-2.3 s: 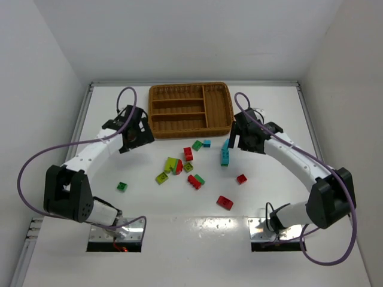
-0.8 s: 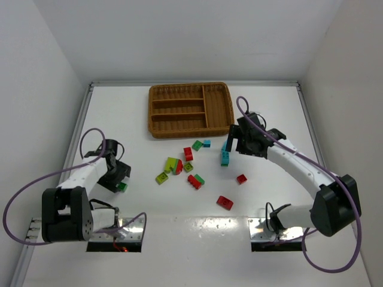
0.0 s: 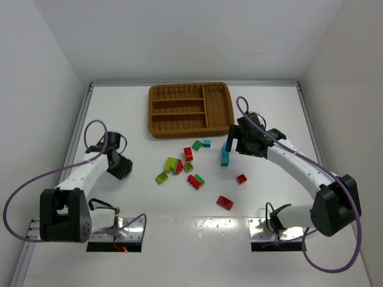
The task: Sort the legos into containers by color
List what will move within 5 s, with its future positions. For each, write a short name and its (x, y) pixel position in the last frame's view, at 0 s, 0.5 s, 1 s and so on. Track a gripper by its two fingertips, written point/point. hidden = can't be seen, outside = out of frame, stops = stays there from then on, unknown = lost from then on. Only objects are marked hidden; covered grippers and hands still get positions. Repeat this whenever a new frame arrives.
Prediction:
small green square brick: (127, 173) hidden hidden (186, 108) hidden hidden (184, 108) stops
small green square brick: (197, 145) (197, 145) (197, 145) (197, 145) (197, 145) hidden hidden hidden hidden (169, 111) (167, 111)
robot's left gripper: (126, 176)/(130, 170) (161, 107)/(167, 104) (174, 104)/(180, 103) (173, 108)/(188, 105) (177, 123)/(193, 125) (182, 140)/(198, 148) (190, 144)/(202, 151) (193, 141)/(198, 144) (176, 95)/(182, 95) (171, 110)/(186, 108) (160, 106)/(177, 102)
robot's right gripper: (228, 149)/(250, 152) (230, 150)/(252, 153) (231, 148)/(253, 152) (230, 148)/(252, 152) (231, 148)/(252, 151) (231, 147)/(253, 151) (232, 147)/(253, 151) (233, 148)/(254, 152) (233, 148)/(254, 153) (233, 149)/(255, 153) (212, 150)/(232, 151)

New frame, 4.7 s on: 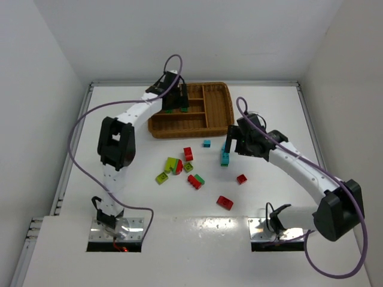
small blue square brick: (207, 143) (207, 143) (207, 143) hidden hidden hidden hidden (186, 123) stops
flat green lego plate: (224, 161) (224, 161) (224, 161) (224, 161) (224, 161) (224, 161) (224, 161) (224, 161) (224, 161) (223, 162) (216, 161)
robot's left gripper: (170, 107)/(186, 106) (149, 120)/(167, 114) (145, 126)/(163, 120) (143, 126)/(161, 120) (141, 126)/(159, 120) (130, 128)/(147, 120) (127, 130)/(143, 121) (128, 131)/(144, 122) (131, 132)/(148, 124) (134, 134)/(151, 127) (157, 131)/(171, 128)
robot's right gripper: (226, 149)/(248, 152) (206, 146)/(224, 146) (202, 149)/(216, 148) (201, 146)/(213, 146) (206, 143)/(212, 143) (200, 123)/(207, 123) (180, 120)/(195, 119) (210, 138)/(230, 138) (218, 155)/(233, 155) (219, 156)/(227, 156) (218, 154)/(224, 154)

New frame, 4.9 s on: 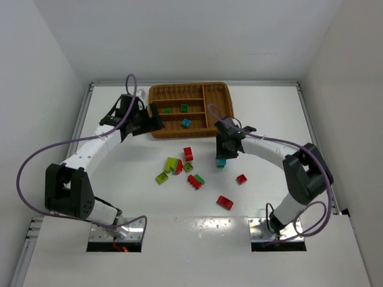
rounded blue printed brick: (221, 159) (207, 151) (198, 155) (196, 154) (193, 153) stops
flat green lego plate: (221, 163) (202, 153) (191, 159) (189, 160) (187, 158) stops
robot's left gripper: (148, 130)/(164, 126) (185, 145)/(190, 148) (190, 151)/(192, 156) (192, 152)/(192, 155) (191, 152)/(190, 156) (187, 149)/(186, 152) (183, 158)/(181, 160) (185, 154)/(181, 158) (186, 154)/(183, 158) stops
robot's right gripper: (219, 157)/(225, 157) (206, 149)/(211, 149) (198, 153)/(201, 153) (195, 153)/(198, 153) (194, 151)/(196, 151) stops

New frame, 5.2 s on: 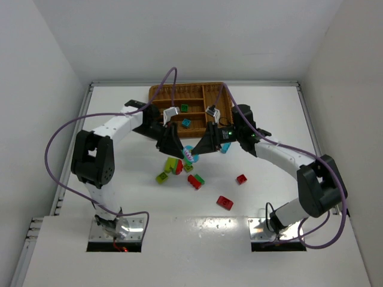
rounded blue printed brick: (191, 154) (192, 151) (193, 138) (192, 139) (211, 136) (223, 129) (208, 120) (186, 120) (179, 123) stops
flat green lego plate: (186, 158) (187, 155) (187, 142) (186, 128) (176, 119) (171, 110) stops
robot's left gripper: (186, 154)/(184, 157) (187, 151)/(185, 153) (186, 136)/(187, 138) (188, 121)/(189, 124) (175, 111)/(181, 113) (168, 103)/(174, 103) (163, 101)/(179, 99) (138, 106)/(158, 101) (123, 120)/(142, 111) (129, 133)/(149, 127) (128, 131)/(148, 125)
robot's right gripper: (192, 152)/(193, 152) (193, 150)/(195, 150) (194, 137)/(196, 137) (193, 141)/(196, 141) (211, 137)/(216, 138) (223, 131)/(230, 132) (208, 121)/(214, 122) (181, 117)/(187, 117) (184, 120)/(203, 120) (218, 142)/(238, 146) (223, 148)/(232, 151)

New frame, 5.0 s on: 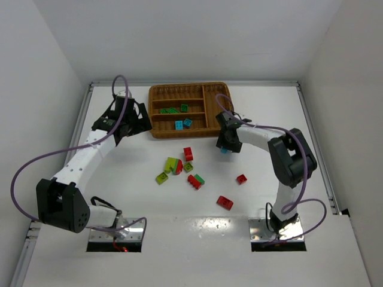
long blue brick: (226, 146) (226, 143) (201, 124) stops
small red square brick: (241, 179) (241, 179) (241, 179) (241, 179) (241, 179) (240, 178) (230, 146) (215, 114) (213, 106) stops
robot's right gripper: (222, 148)/(232, 151) (225, 145)/(229, 146) (197, 121)/(201, 122) (208, 130)/(223, 131) (236, 172)/(256, 176) (236, 179)/(244, 181) (227, 148)/(235, 150) (211, 110)/(219, 112) (222, 134)/(238, 136) (219, 194)/(238, 192) (217, 208)/(231, 201)

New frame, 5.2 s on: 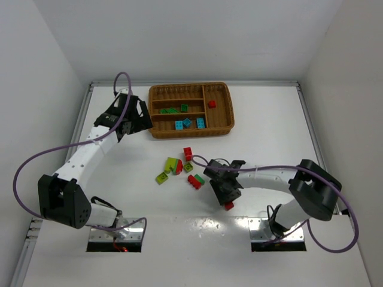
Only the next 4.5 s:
wide red rectangular brick: (227, 203) (220, 151) (218, 110) (218, 107) (218, 106) (218, 106) (218, 106) (218, 106) (218, 106) hidden
rounded red brick: (188, 154) (188, 154) (188, 154) (188, 154) (188, 154) (189, 154) (195, 153) (200, 136) (193, 140) (189, 141)
small lime green brick: hidden hidden hidden hidden hidden hidden hidden (193, 139) (184, 144) (181, 145)
robot's left gripper: (127, 130)/(148, 124) (127, 130)/(148, 125) (126, 133)/(147, 128) (125, 134)/(146, 129) (124, 134)/(145, 129) (123, 134)/(144, 129) (134, 129)/(155, 126) (172, 138)/(181, 142) (178, 142)/(181, 147) (181, 144)/(180, 150)
robot's right gripper: (223, 204)/(230, 200) (216, 146)/(223, 145) (208, 104)/(223, 105) (206, 145)/(223, 142) (187, 157)/(203, 151) (186, 155)/(193, 153) (194, 154)/(199, 153) (198, 139)/(202, 138) (194, 139)/(195, 139) (191, 142)/(193, 142)

